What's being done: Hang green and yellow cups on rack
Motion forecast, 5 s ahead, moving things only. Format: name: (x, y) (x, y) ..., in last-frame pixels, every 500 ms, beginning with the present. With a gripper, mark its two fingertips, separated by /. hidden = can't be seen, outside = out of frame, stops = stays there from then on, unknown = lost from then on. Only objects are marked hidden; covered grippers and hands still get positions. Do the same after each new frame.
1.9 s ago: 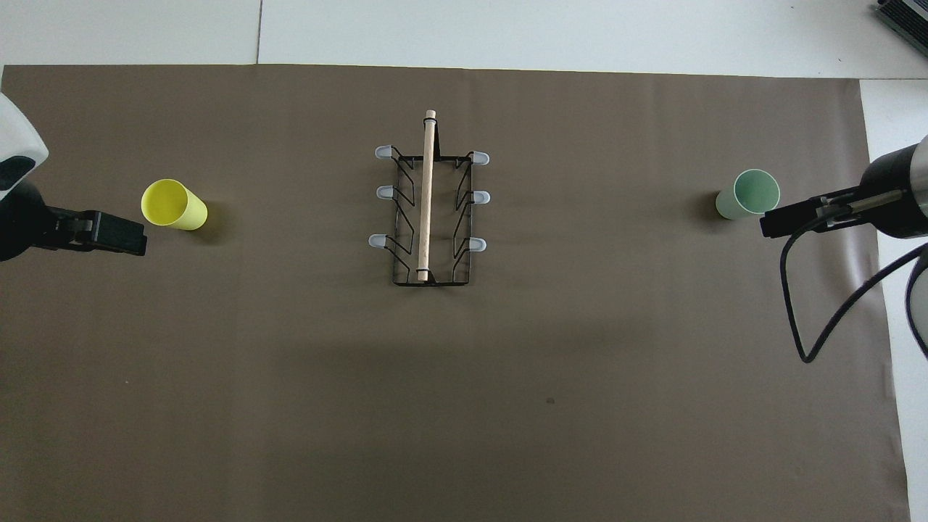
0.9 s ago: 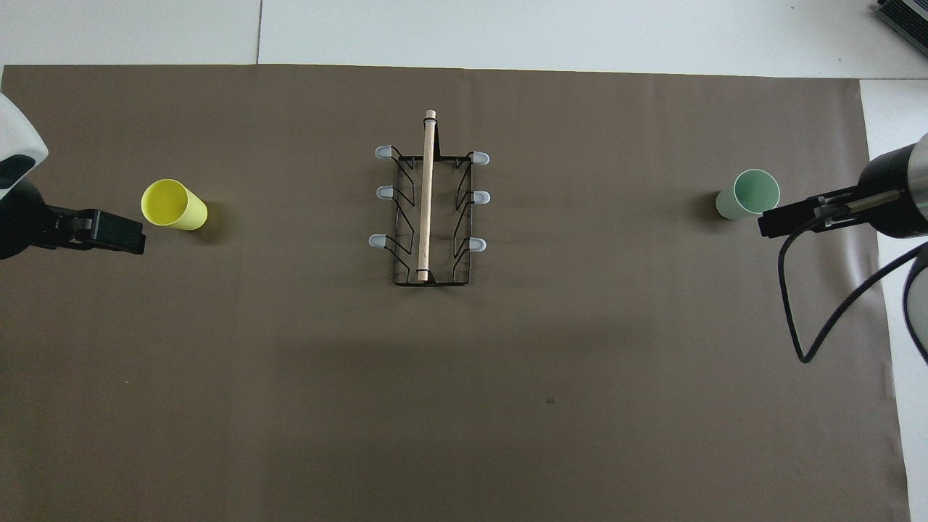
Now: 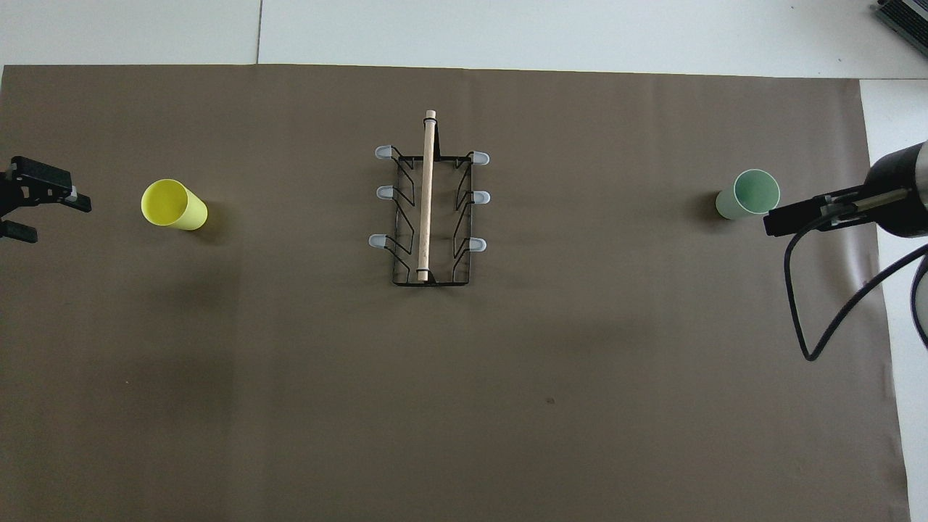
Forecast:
yellow cup: (174, 204) (174, 204) (174, 204) (174, 204) (174, 204) (174, 204) (174, 203) (174, 201) (174, 198) (173, 196) (161, 187)
green cup: (748, 194) (748, 194) (748, 194) (748, 194) (748, 194) (748, 194) (753, 194) (762, 193) (770, 192) (770, 192) (757, 196)
robot's left gripper: (83, 206)/(34, 236) (83, 207)/(77, 262) (114, 207)/(133, 256) (117, 205)/(142, 247) (135, 196)/(161, 237) (150, 195)/(177, 235) (156, 184)/(185, 224) (162, 179)/(193, 218) (171, 178)/(202, 216) (183, 179)/(205, 206) (168, 164)/(191, 193)
robot's right gripper: (847, 211)/(772, 225) (832, 208)/(768, 246) (785, 178)/(755, 238) (722, 178)/(722, 235) (683, 198)/(706, 244) (700, 182)/(727, 225) (717, 176)/(742, 218) (742, 172)/(765, 214) (752, 175)/(769, 203) (753, 173)/(766, 203) (743, 172)/(749, 205)

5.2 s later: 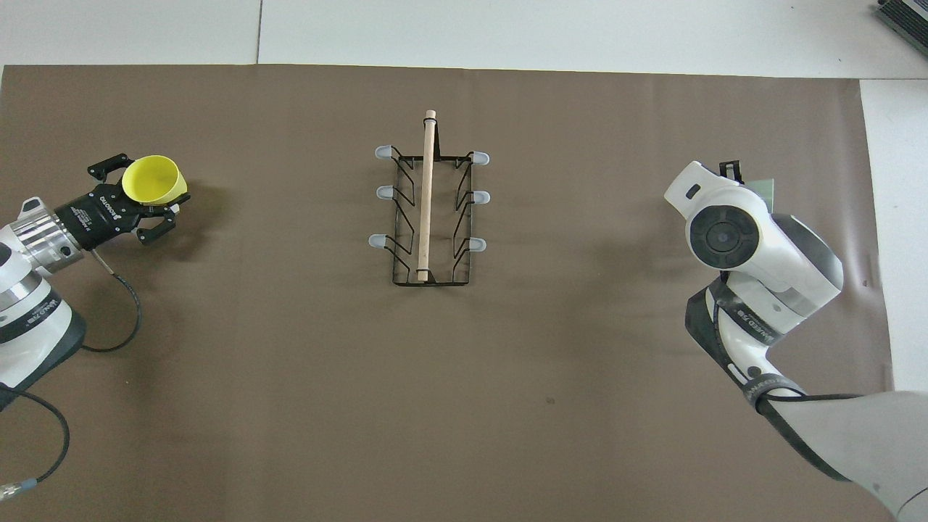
yellow cup: (154, 181) (120, 164) (92, 168) (52, 167) (23, 163) (29, 162) (56, 165) (69, 169) (89, 173) (137, 181) hidden
green cup: (750, 199) (690, 225) (644, 229) (609, 206) (570, 182) (525, 180) (486, 207) (466, 233) (465, 248) (469, 255) (470, 257)
robot's left gripper: (164, 161)/(187, 191) (133, 143)/(153, 179) (105, 146)/(115, 184) (63, 145)/(66, 185) (3, 139)/outside (37, 135)/(21, 175) (48, 140)/(27, 179) (60, 143)/(37, 181) (74, 145)/(49, 182) (125, 154)/(107, 195) (155, 170)/(141, 213)
robot's right gripper: (736, 181)/(738, 216) (689, 208)/(683, 244) (639, 208)/(624, 245) (593, 193)/(572, 230) (557, 163)/(534, 202) (509, 152)/(481, 188) (482, 183)/(455, 215) (455, 209)/(428, 240) (459, 229)/(435, 258) (464, 230)/(438, 262) (476, 220)/(437, 261)

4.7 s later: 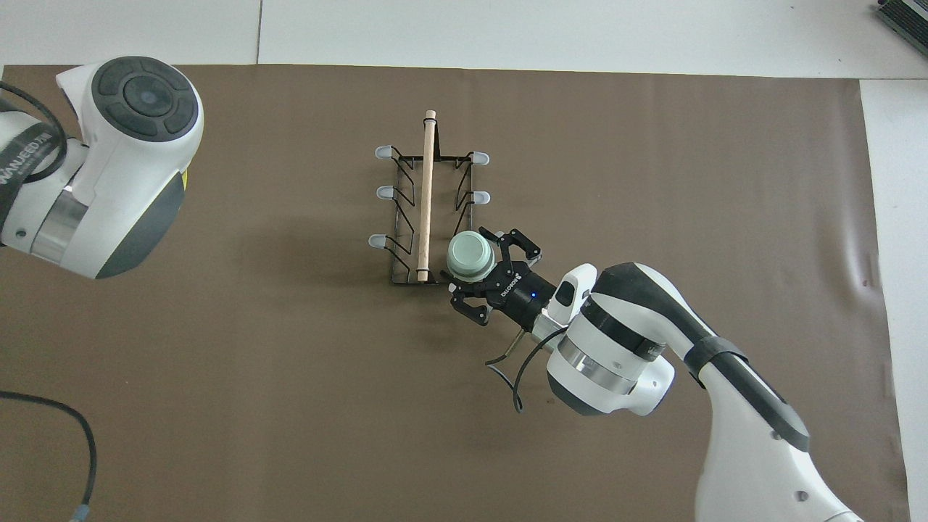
yellow cup: (158, 178) hidden hidden hidden (274, 200) (288, 202) (326, 216) (339, 225) (341, 230) (351, 236) (361, 240)
robot's left gripper: (142, 160)/(127, 203) (158, 178)/(143, 221) (161, 183)/(145, 226) (203, 192)/(188, 235) (258, 193)/(245, 235) (286, 182)/(274, 224) (324, 194)/(309, 235) (339, 203)/(324, 244) (339, 208)/(323, 248) (348, 216)/(332, 254) (358, 219)/(342, 258)
robot's right gripper: (478, 233)/(443, 272) (477, 216)/(435, 258) (508, 171)/(472, 224) (553, 134)/(531, 192) (619, 142)/(617, 205) (674, 184)/(685, 250) (717, 221)/(715, 289) (751, 266)/(713, 317) (766, 270)/(720, 313) (791, 254)/(732, 286) (802, 230)/(741, 260)

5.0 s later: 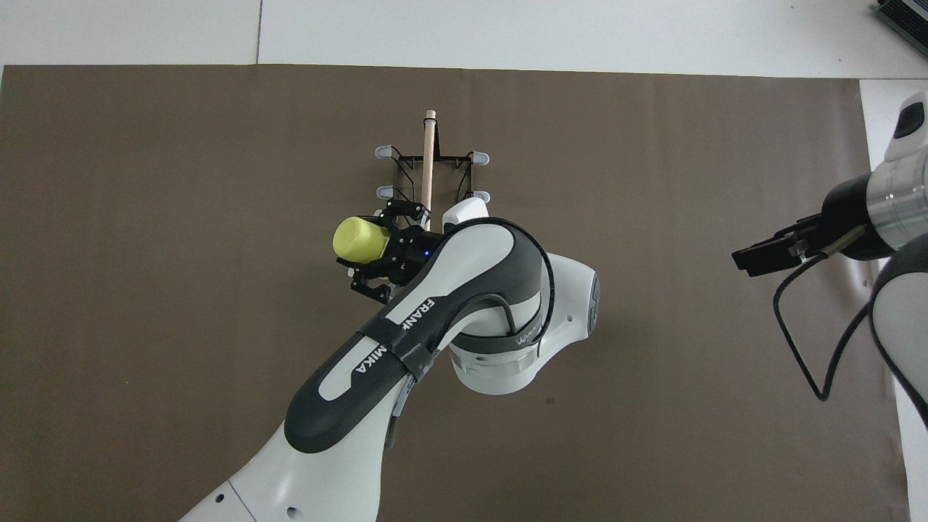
yellow cup: (361, 241) (377, 242) hidden hidden (389, 244) stops
robot's left gripper: (358, 219)/(342, 258) (370, 214)/(345, 269) (336, 189)/(315, 247) (253, 135)/(229, 198) (197, 103)/(156, 158) (198, 123)/(136, 153) (162, 153)/(91, 160) (103, 226)/(22, 224) (114, 259)/(31, 254) (93, 254)/(8, 251) (104, 274)/(21, 271)
robot's right gripper: (801, 229)/(740, 259) (798, 231)/(736, 257) (799, 232)/(735, 256) (806, 232)/(743, 255) (818, 231)/(752, 251) (861, 229)/(792, 245) (883, 225)/(812, 239) stops

